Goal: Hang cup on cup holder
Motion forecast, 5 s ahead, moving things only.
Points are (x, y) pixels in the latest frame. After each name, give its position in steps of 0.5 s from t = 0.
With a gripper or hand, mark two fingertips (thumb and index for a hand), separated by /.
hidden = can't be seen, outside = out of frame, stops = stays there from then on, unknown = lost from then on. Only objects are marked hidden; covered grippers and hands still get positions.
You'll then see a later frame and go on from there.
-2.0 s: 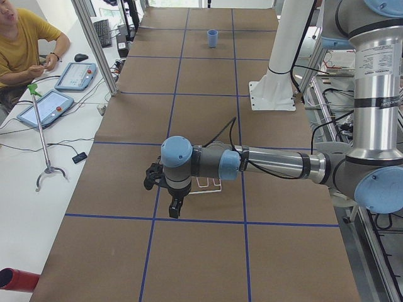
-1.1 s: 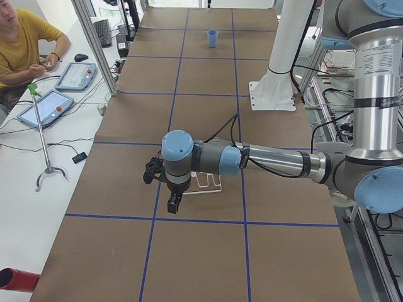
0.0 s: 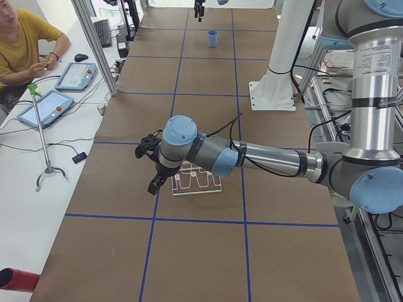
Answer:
light blue cup: (213, 38) (213, 38) (213, 38) (212, 37) (211, 35) (206, 31) (198, 23) (193, 15) (192, 9) (200, 7) (208, 6)
robot's left gripper: (154, 191)/(168, 173) (153, 190)/(167, 172) (153, 190)/(167, 172) (153, 190)/(167, 173) (154, 191)/(168, 173) (153, 188)/(168, 171) (150, 157)/(163, 140) (157, 114)/(168, 96) (175, 79)/(184, 61) (195, 54)/(199, 35) (211, 38)/(212, 19)
robot's right gripper: (198, 21)/(195, 17) (209, 29)/(205, 24) (210, 31)/(206, 26) (210, 32)/(207, 29) (210, 32)/(210, 32) (203, 24)/(203, 24) (194, 18)/(194, 18) (187, 11)/(187, 11) (189, 4)/(188, 5) (193, 3)/(192, 3) (203, 9)/(203, 9)

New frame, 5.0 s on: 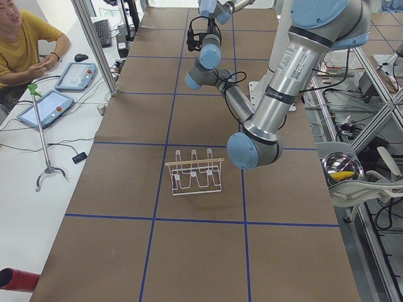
light blue cup: (208, 6) (214, 9) (220, 12) (225, 15) (225, 16) stops
hand on the left: (44, 64)/(46, 66) (45, 63)/(47, 65) (45, 62)/(47, 65) (45, 62)/(48, 64) (43, 63)/(45, 66) (39, 66)/(41, 69) (35, 69)/(37, 73) (35, 69)/(37, 73) (37, 68)/(39, 71) (39, 67)/(41, 70) (42, 57)/(45, 59)
hand on the right: (45, 60)/(43, 65) (45, 60)/(44, 65) (45, 59)/(44, 65) (45, 59)/(44, 65) (39, 58)/(40, 64) (37, 55)/(40, 60) (38, 53)/(40, 57) (37, 57)/(34, 60) (37, 58)/(35, 62) (38, 59)/(36, 64) (35, 51)/(36, 57)
robot's left gripper: (211, 38)/(212, 19) (217, 31)/(217, 13) (218, 31)/(218, 12) (218, 32)/(217, 14) (219, 32)/(219, 14) (221, 33)/(220, 15) stops
robot's right gripper: (203, 9)/(203, 9) (211, 13)/(211, 13) (217, 19)/(217, 20) (220, 21)/(219, 22) (218, 22)/(218, 23) (218, 23)/(217, 23) (217, 23)/(217, 24) (216, 24)/(216, 25) (217, 23)/(216, 25) (222, 16)/(212, 28) (215, 24)/(206, 34)

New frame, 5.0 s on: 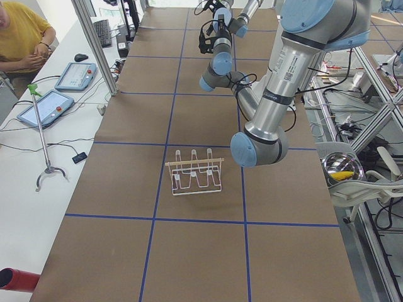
light blue cup: (222, 18) (220, 20) (213, 28) (204, 38) (193, 52) (186, 79) (183, 98) (180, 116) (177, 127) (173, 138) (171, 146)
hand on the right: (35, 51)/(36, 57) (37, 51)/(34, 57) (42, 53)/(39, 57) (46, 54)/(44, 58) stops
robot's left gripper: (222, 31)/(221, 17) (219, 33)/(220, 19) (212, 39)/(213, 25) (201, 45)/(204, 30) (192, 59)/(197, 45) (184, 81)/(191, 70) (181, 102)/(189, 92) (176, 116)/(185, 107) (170, 127)/(180, 119) (165, 141)/(175, 132) (165, 147)/(175, 138)
robot's right gripper: (215, 24)/(206, 34) (192, 32)/(189, 36) (182, 26)/(181, 25) (184, 23)/(181, 17) (190, 15)/(187, 9) (195, 13)/(192, 7) (198, 10)/(196, 3) stops

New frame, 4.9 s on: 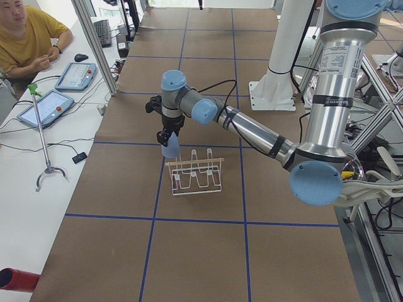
light blue cup: (171, 145) (171, 146) (172, 148) (172, 150) (172, 154) (173, 157) (174, 159) (173, 158) (173, 158) (173, 158) hidden
robot's left gripper: (165, 146)/(175, 137) (166, 149)/(176, 140) (168, 148)/(177, 138) (166, 154)/(174, 143) (165, 156)/(174, 146) (163, 159)/(172, 148) (162, 158)/(173, 145) (159, 149)/(171, 136) (144, 159)/(159, 145) (149, 193)/(162, 175) (158, 206)/(170, 186)
robot's right gripper: (200, 9)/(199, 3) (200, 9)/(199, 3) (200, 9)/(199, 3) (200, 9)/(199, 3) (200, 9)/(199, 3) (200, 9)/(199, 3) (200, 9)/(199, 4) (200, 9)/(199, 3) (201, 9)/(199, 3) (202, 4)/outside (201, 1)/outside

